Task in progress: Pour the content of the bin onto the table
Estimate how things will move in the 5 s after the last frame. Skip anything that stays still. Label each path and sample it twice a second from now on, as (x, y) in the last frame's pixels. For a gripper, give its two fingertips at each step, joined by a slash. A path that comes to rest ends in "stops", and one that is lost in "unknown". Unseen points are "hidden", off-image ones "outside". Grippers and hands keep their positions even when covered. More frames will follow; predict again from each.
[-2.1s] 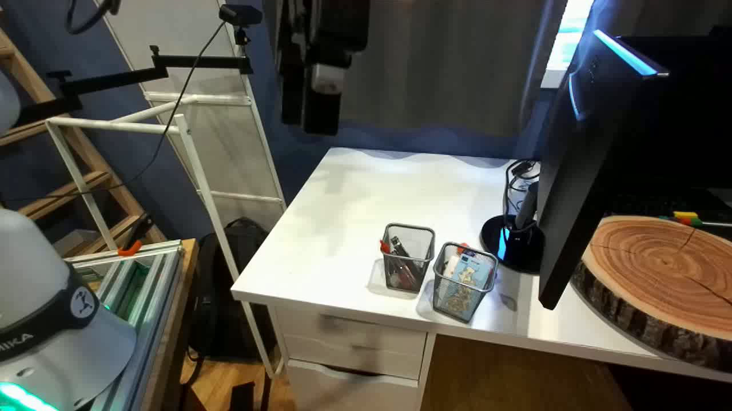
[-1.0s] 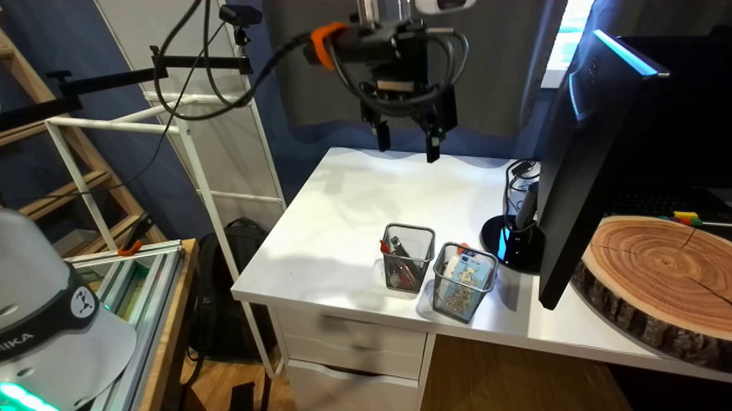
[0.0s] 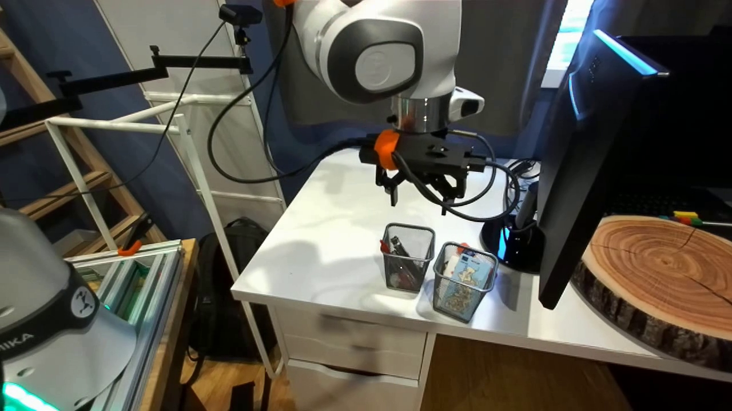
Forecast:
grey mesh bin: (407, 257) (407, 257) (407, 257) (407, 249) (414, 219) (424, 199) (434, 180) (439, 173) stops
red pen: (397, 263) (397, 263) (397, 262) (397, 254) (403, 229) (414, 210) (426, 190) (432, 183) (437, 180) stops
red pocket knife with key ring: (405, 273) (405, 273) (405, 273) (406, 264) (418, 231) (428, 211) (439, 191) (444, 184) stops
black key fob: (399, 249) (399, 249) (399, 248) (400, 240) (411, 213) (420, 196) (429, 178) (434, 174) stops
black keychain with silver tag: (401, 275) (401, 275) (401, 275) (403, 267) (418, 235) (429, 214) (440, 194) (445, 187) stops
gripper: (443, 213)/(397, 204) (453, 221)/(408, 219) (449, 234)/(416, 233) (434, 240)/(424, 240) (435, 191)/(431, 192) (434, 181)/(430, 182) (447, 161)/(443, 163) (442, 142)/(439, 144) (448, 146)/(445, 148) (433, 153)/(431, 155) (445, 160)/(443, 161)

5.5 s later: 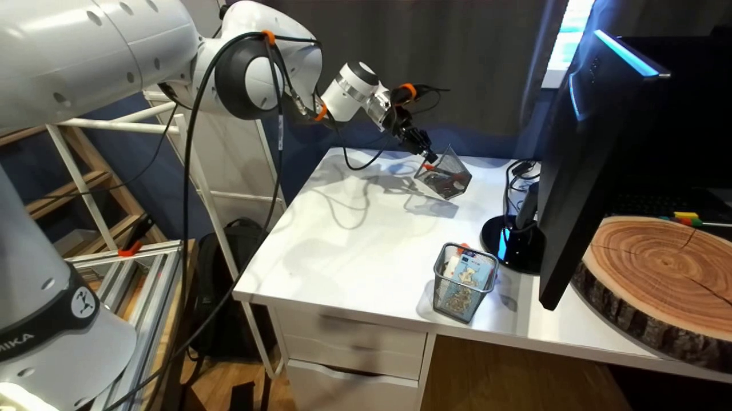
grey mesh bin: (444, 175) (432, 165) (423, 158) (425, 156) (434, 153) (431, 155) (419, 171) (430, 148) (429, 134) (421, 129) (424, 140)
red pen: (440, 175) (426, 165) (415, 158) (416, 157) (422, 157) (419, 161) (411, 180) (405, 183) (373, 236) (381, 244) (381, 244)
red pocket knife with key ring: (448, 183) (435, 175) (425, 170) (427, 169) (434, 166) (432, 167) (424, 180) (419, 174) (375, 208) (353, 207) (353, 207)
black key fob: (436, 178) (424, 172) (415, 168) (417, 167) (425, 167) (421, 169) (413, 182) (410, 171) (375, 190) stops
black keychain with silver tag: (448, 187) (436, 179) (427, 174) (429, 172) (438, 170) (435, 171) (424, 186) (419, 177) (377, 214) (367, 217) (367, 217)
gripper: (437, 158)/(436, 158) (436, 157)/(435, 158) (422, 140)/(419, 141) (424, 143)/(421, 144) (432, 138)/(429, 140) (430, 142)/(427, 143) (424, 153)/(421, 155) (431, 125)/(429, 128) (429, 122)/(427, 125) (424, 113)/(422, 116) (428, 116)/(426, 119)

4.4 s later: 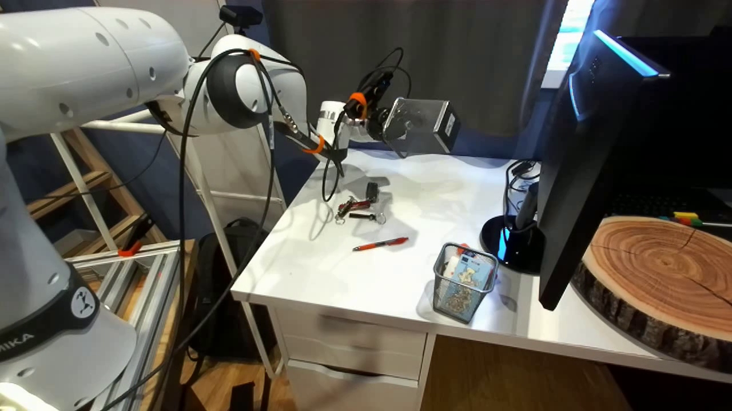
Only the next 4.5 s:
grey mesh bin: (421, 127) (424, 138) (427, 150) (430, 159) (434, 167) (434, 177) (427, 175) (425, 178) (427, 183) (442, 189)
gripper: (424, 114)/(421, 117) (429, 113)/(426, 116) (429, 128)/(426, 131) (428, 124)/(426, 126) (436, 131)/(434, 133) (449, 155)/(446, 157) (442, 153)/(439, 153) (446, 160)/(443, 160) (442, 166)/(439, 166) (457, 167)/(448, 164)

